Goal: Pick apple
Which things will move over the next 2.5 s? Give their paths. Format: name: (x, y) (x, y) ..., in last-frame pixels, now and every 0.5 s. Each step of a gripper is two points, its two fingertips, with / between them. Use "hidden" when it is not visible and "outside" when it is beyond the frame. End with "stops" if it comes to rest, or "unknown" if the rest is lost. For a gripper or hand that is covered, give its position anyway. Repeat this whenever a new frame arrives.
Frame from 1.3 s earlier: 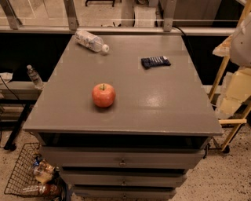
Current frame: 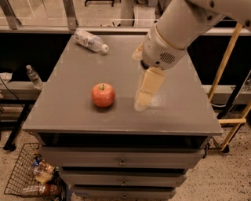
red apple: (104, 95) (104, 95) (104, 95) (104, 96) (104, 92) (105, 88)
robot gripper: (139, 108)/(134, 57) (116, 113)/(112, 66) (104, 115)/(100, 72) (104, 110)/(102, 82) (105, 103)/(103, 80) (105, 99)/(103, 76)

